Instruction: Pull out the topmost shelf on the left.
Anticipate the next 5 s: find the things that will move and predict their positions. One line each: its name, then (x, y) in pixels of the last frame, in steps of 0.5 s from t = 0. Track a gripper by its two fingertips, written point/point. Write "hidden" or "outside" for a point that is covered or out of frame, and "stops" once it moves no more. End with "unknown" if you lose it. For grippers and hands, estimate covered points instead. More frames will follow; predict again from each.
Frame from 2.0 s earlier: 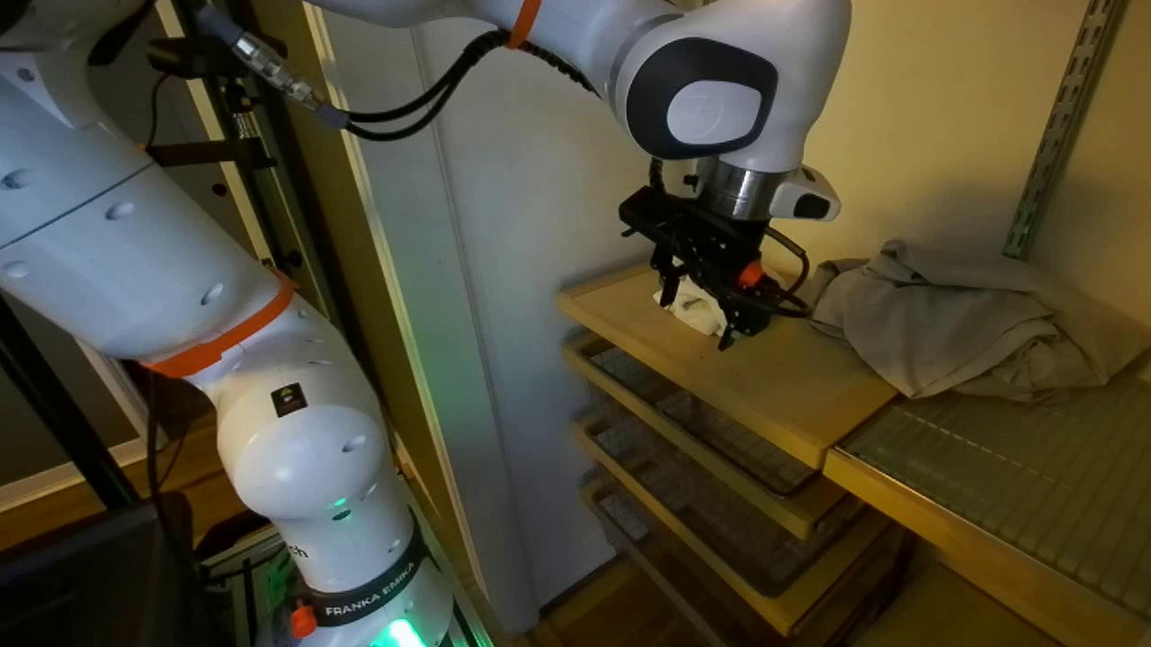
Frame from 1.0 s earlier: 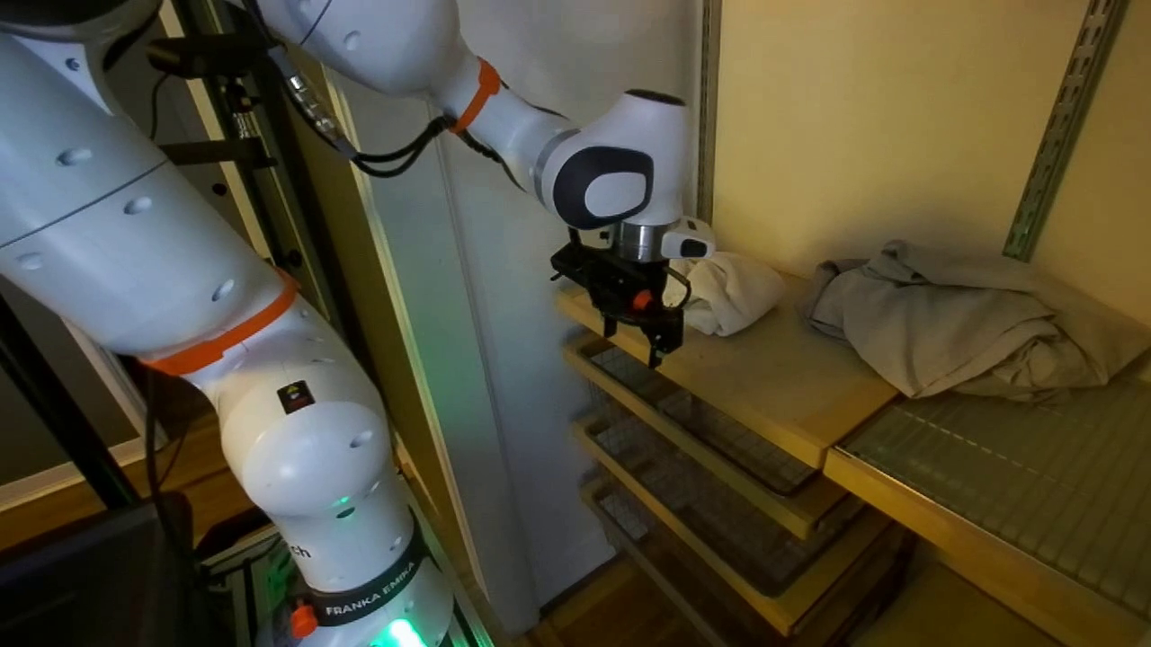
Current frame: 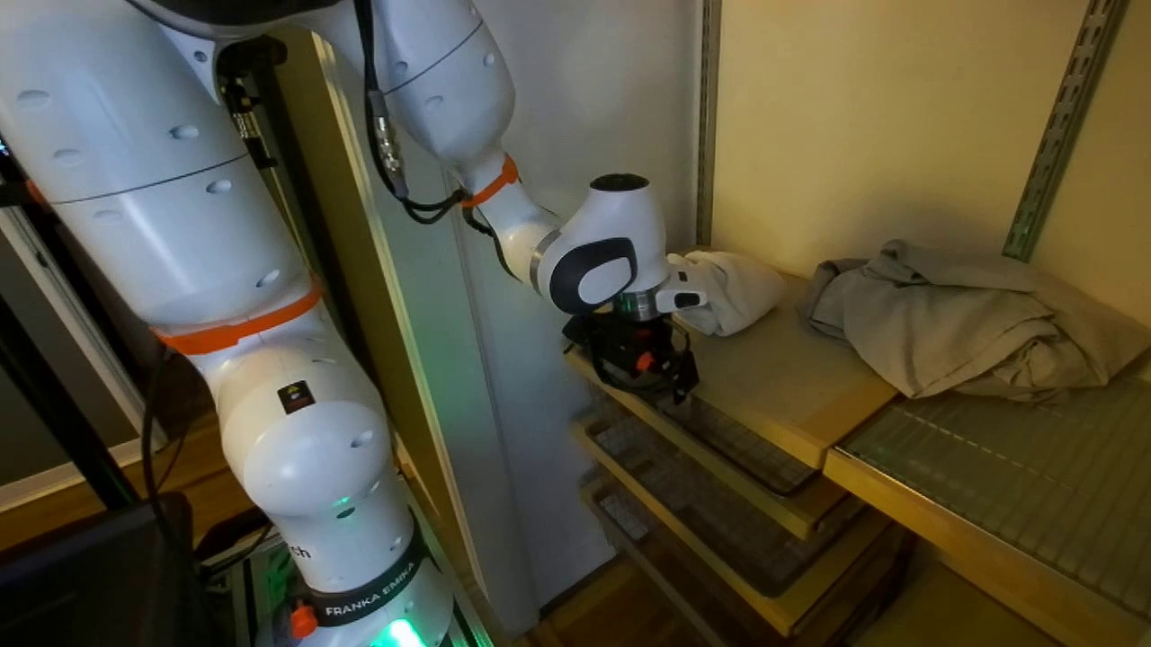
wood-framed wire basket drawer: (748, 388) (748, 388) (748, 388) (748, 388) (748, 388) (748, 388) (748, 388) (748, 388) (745, 390) (718, 405) (691, 420)
gripper: (678, 399)/(637, 377) (671, 404)/(631, 381) (667, 410)/(629, 389) (669, 402)/(632, 385) (669, 396)/(632, 382) (672, 399)/(635, 386) (674, 405)/(637, 393) (683, 411)/(648, 398) (680, 414)/(645, 398) (653, 428)/(617, 406) (605, 456)/(569, 427)

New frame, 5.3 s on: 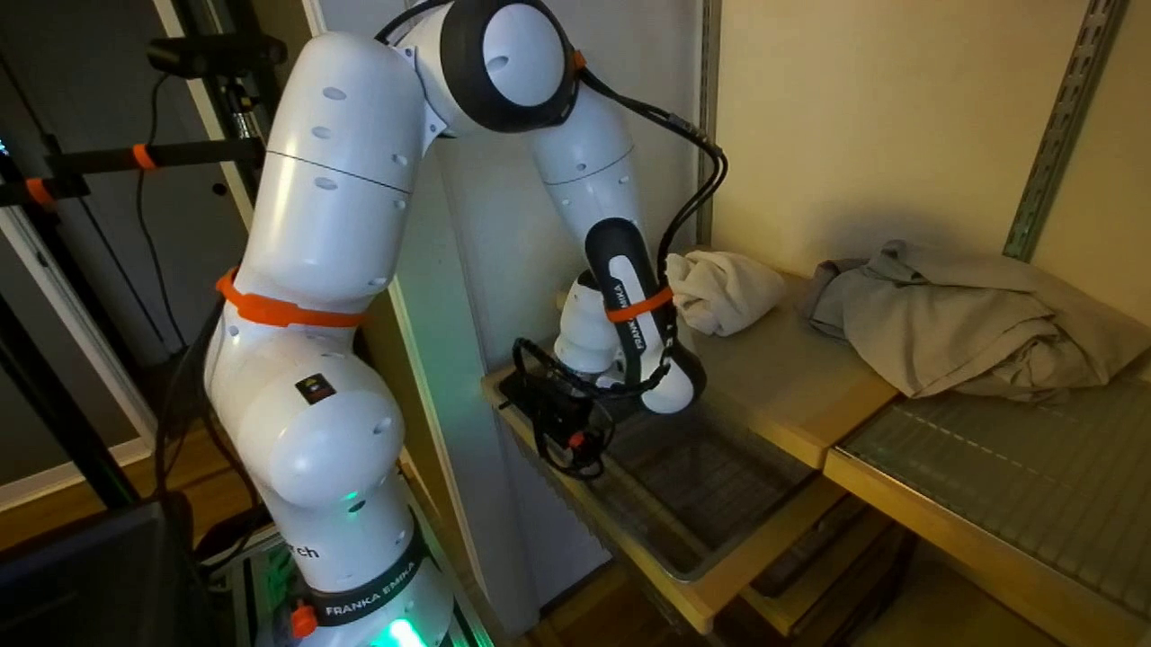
wood-framed wire basket drawer: (673, 430) (673, 430) (676, 428) (683, 424) (692, 419) (704, 413) (718, 405) (733, 397) (739, 394) (726, 401) (712, 408)
gripper: (572, 469)/(537, 436) (588, 451)/(551, 423) (615, 421)/(578, 392) (648, 384)/(609, 355) (685, 334)/(641, 311) (620, 356)/(577, 330) (623, 408)/(586, 385) (660, 422)/(626, 402) (677, 410)/(643, 396) (669, 420)/(634, 404) (639, 439)/(604, 414)

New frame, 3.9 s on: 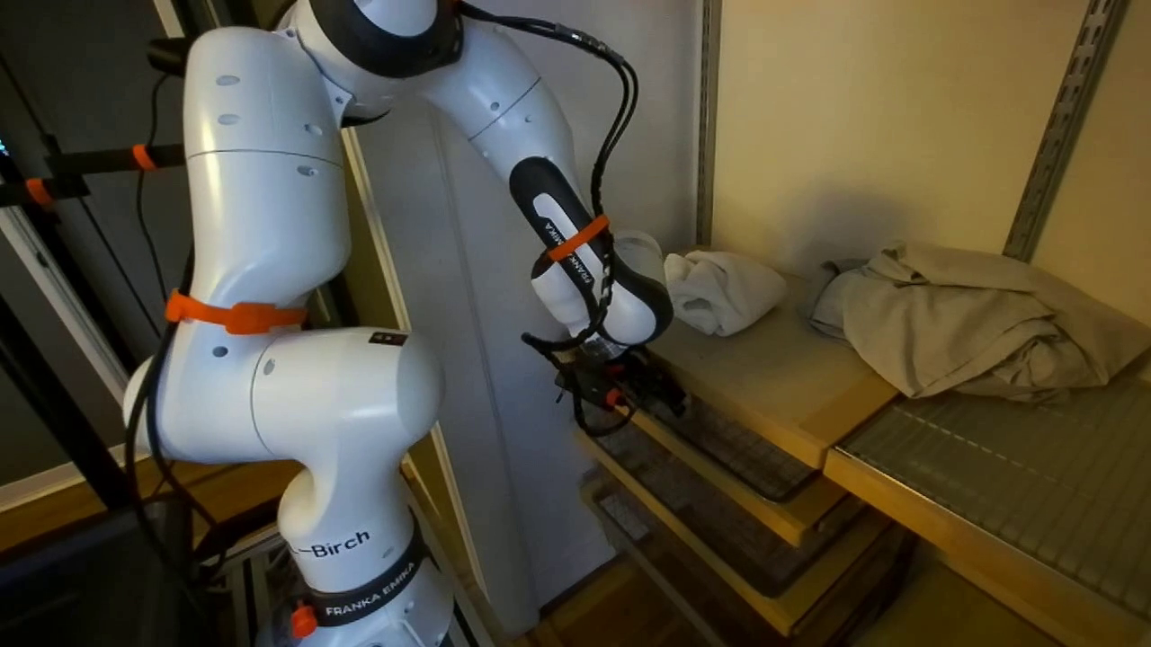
wood-framed wire basket drawer: (743, 392) (729, 399) (716, 407) (702, 414) (680, 425) (663, 434) (652, 441) (642, 446) (633, 452) stops
gripper: (678, 412)/(644, 397) (672, 416)/(638, 401) (649, 433)/(613, 411) (616, 453)/(583, 422) (588, 468)/(556, 435) (566, 471)/(531, 438) (553, 479)/(518, 445) (540, 485)/(505, 451) (522, 483)/(485, 450) (524, 481)/(487, 450) (557, 473)/(521, 440)

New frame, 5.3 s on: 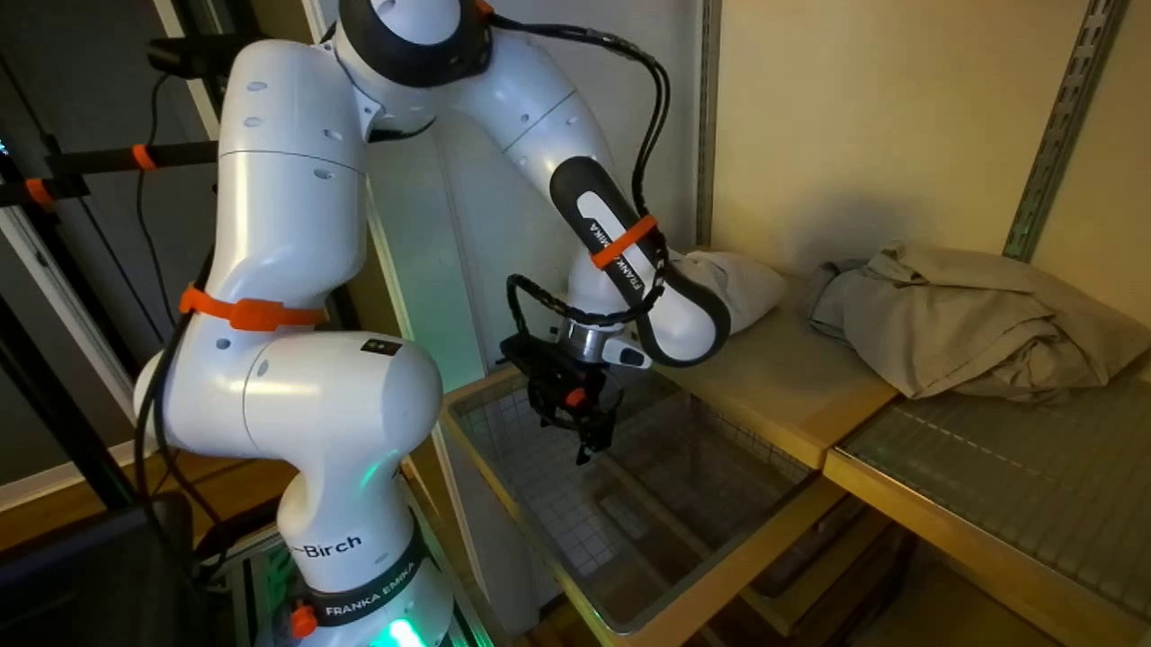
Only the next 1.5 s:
gripper: (579, 462)/(544, 427) (638, 425)/(603, 392) (658, 337)/(618, 311) (658, 313)/(615, 293)

